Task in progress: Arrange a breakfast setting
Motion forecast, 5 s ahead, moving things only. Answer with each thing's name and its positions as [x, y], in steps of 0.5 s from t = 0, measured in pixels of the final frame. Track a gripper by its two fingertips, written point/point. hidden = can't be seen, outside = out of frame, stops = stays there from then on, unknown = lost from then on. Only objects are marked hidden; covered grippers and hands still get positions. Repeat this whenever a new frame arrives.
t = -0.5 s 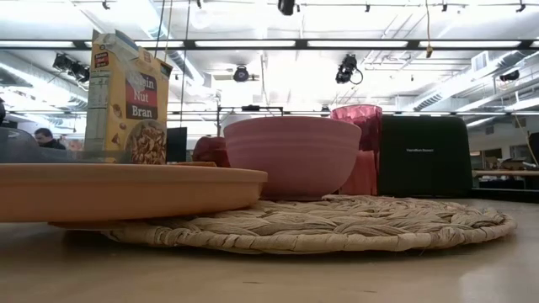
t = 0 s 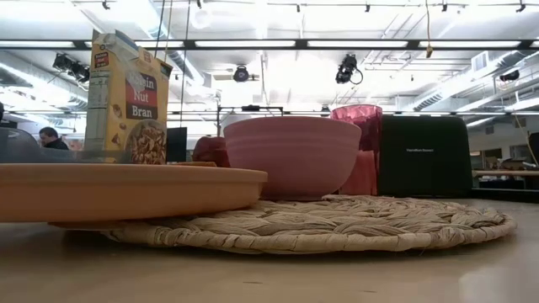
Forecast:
metal spoon: hidden hidden [405, 116] [409, 156] [412, 180] [431, 198] stops
robot's right gripper: outside outside [412, 86]/[412, 86] [435, 154]/[435, 154] [436, 186]/[436, 186] [463, 174]/[486, 188] [437, 168]/[448, 172] [410, 189]/[411, 188] [402, 181]/[401, 179] [394, 178]/[390, 175] [406, 102]/[401, 109]

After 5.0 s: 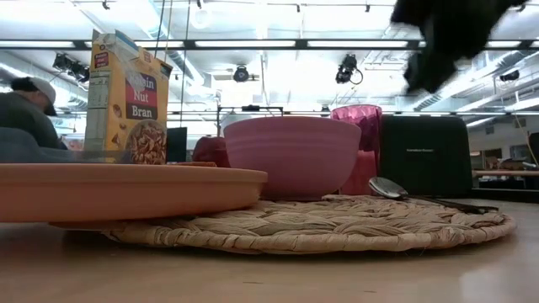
robot's left gripper: outside outside outside [181, 10]/[180, 7] [162, 66]/[160, 63] [141, 85]/[138, 83] stops
robot's right gripper: [406, 102]/[401, 109] outside outside outside [410, 40]/[409, 41] [409, 61]/[408, 62] stops

